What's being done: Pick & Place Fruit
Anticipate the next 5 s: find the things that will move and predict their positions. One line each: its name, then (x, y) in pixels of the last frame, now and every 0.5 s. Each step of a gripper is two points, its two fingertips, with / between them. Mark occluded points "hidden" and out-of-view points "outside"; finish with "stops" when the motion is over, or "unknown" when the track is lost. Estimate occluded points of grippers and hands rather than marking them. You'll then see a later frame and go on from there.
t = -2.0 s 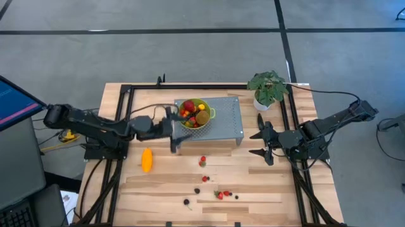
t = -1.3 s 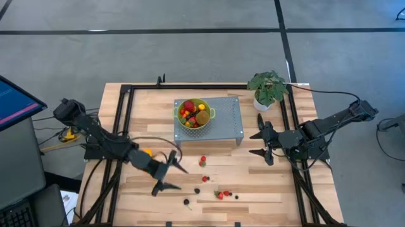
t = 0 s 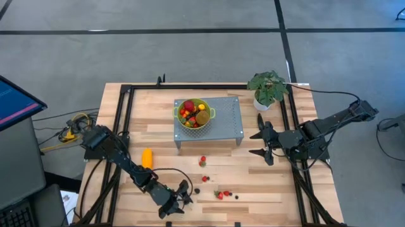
dark cherry with stem: (187, 202) (187, 202) (187, 202) (187, 202) (187, 202) (187, 202) (191, 200) (196, 197) (198, 154) (196, 115) (194, 115)
robot's left gripper: (192, 204)/(184, 214) (192, 198)/(185, 208) (188, 195)/(182, 205) (189, 197)/(183, 206) (189, 198)/(184, 205) (188, 199)/(186, 204) (189, 199)/(186, 204) (199, 195)/(196, 200) (201, 142)/(200, 149) (198, 113)/(199, 119) (195, 109)/(197, 115)

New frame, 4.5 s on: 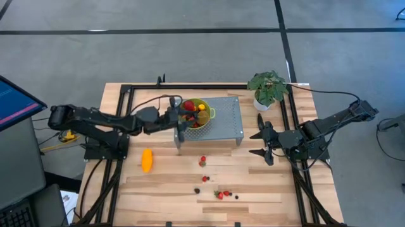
robot's left gripper: (198, 113)/(199, 119) (195, 109)/(197, 115) (195, 109)/(197, 116) (194, 109)/(198, 121) (194, 130)/(194, 143) (195, 162)/(192, 173) (195, 176)/(191, 187) (194, 182)/(190, 191) (195, 183)/(191, 192) (198, 186)/(194, 195) (199, 188)/(195, 197)

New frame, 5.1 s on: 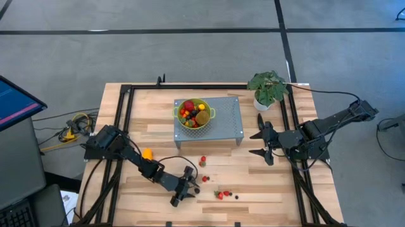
blackberry: (197, 190) (197, 190) (197, 190) (197, 191) (197, 192) (199, 190) (201, 168) (203, 142) (200, 126) (198, 110) (197, 108)
robot's left gripper: (199, 188)/(195, 197) (199, 188)/(195, 197) (200, 187)/(197, 196) (199, 190)/(197, 195) (199, 190)/(197, 194) (200, 190)/(198, 195) (209, 176)/(207, 181) (206, 135)/(205, 141) (202, 111)/(203, 116) (199, 104)/(201, 109) (198, 102)/(201, 109)

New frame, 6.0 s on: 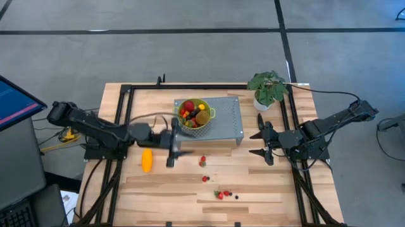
strawberry with green top: (202, 164) (202, 164) (202, 164) (202, 164) (202, 164) (202, 164) (203, 163) (203, 155) (200, 136) (198, 117) (196, 106)
robot's left gripper: (197, 137)/(196, 150) (199, 176)/(195, 188) (202, 174)/(199, 184) (206, 160)/(205, 170) (206, 161)/(206, 168) (206, 164)/(206, 165) (206, 164)/(206, 164) (208, 158)/(208, 159) (202, 135)/(202, 135) (202, 115)/(202, 115) (198, 100)/(198, 100)

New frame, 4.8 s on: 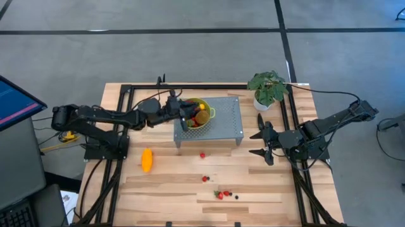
robot's left gripper: (199, 104)/(199, 104) (197, 103)/(197, 103) (196, 103)/(197, 104) (199, 110)/(202, 124) (202, 144)/(201, 161) (204, 158)/(203, 173) (204, 150)/(205, 164) (203, 151)/(204, 164) (203, 150)/(205, 163) (203, 151)/(204, 163) (202, 153)/(204, 161)

